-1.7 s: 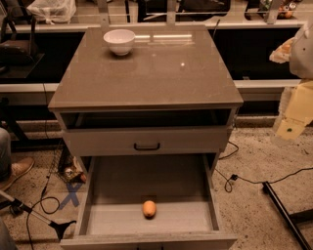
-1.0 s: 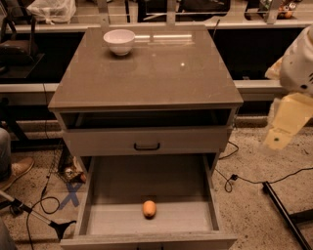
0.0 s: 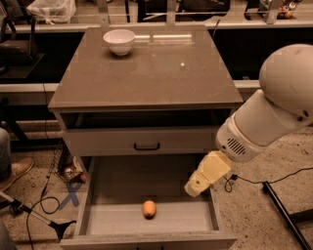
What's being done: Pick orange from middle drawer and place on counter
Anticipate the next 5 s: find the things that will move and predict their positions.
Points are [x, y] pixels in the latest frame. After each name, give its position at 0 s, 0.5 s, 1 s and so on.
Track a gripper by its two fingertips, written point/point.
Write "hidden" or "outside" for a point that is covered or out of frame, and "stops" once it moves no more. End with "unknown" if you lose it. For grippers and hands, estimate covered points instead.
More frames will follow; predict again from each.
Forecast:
robot gripper with yellow fingers: [190, 192]/[223, 136] [181, 195]/[216, 147] [173, 198]/[209, 158] [167, 200]/[203, 168] [163, 202]/[198, 174] [158, 203]/[191, 179] [149, 200]/[178, 180] [141, 199]/[167, 183] [138, 202]/[161, 188] [134, 206]/[157, 192] [129, 211]/[153, 197]

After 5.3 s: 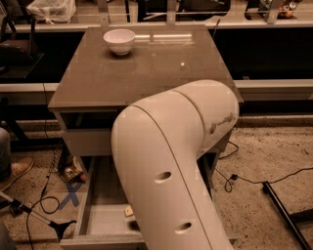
orange: hidden hidden hidden [140, 207] [133, 204] [128, 206] [127, 203] [134, 189] [141, 181] [148, 172] [159, 157]
robot gripper with yellow fingers: [126, 213]/[149, 199] [126, 213]/[145, 202] [131, 211]/[143, 203] [131, 208]/[141, 201] [124, 204]/[134, 197] [119, 206]/[130, 199] [118, 204]/[129, 196] [125, 192]/[134, 183] [131, 185]/[141, 174] [138, 176]/[149, 164] [150, 161]/[160, 147]

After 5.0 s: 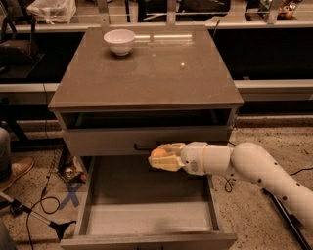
orange: [159, 157] [169, 143] [173, 132] [178, 108] [183, 84] [183, 64] [174, 54] [163, 53] [157, 55] [153, 59] [150, 62]
robot gripper with yellow fingers: [150, 161]/[160, 147] [159, 146]/[170, 132] [162, 136]/[174, 121] [166, 111]/[180, 97] [171, 87]/[185, 73] [171, 67]/[186, 54] [162, 56]/[177, 45] [152, 55]/[166, 45] [146, 57]/[160, 47] [143, 60]/[156, 50] [139, 63]/[153, 54]

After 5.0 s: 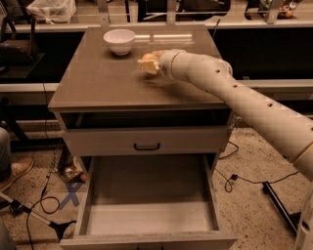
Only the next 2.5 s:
orange: [150, 62] [150, 64] [151, 65] [153, 67] [157, 69] [161, 72]
robot gripper with yellow fingers: [139, 63]/[153, 54] [139, 65]/[153, 55] [139, 66]/[157, 55] [140, 67]/[165, 55] [141, 69]/[175, 52] [142, 70]/[186, 50]

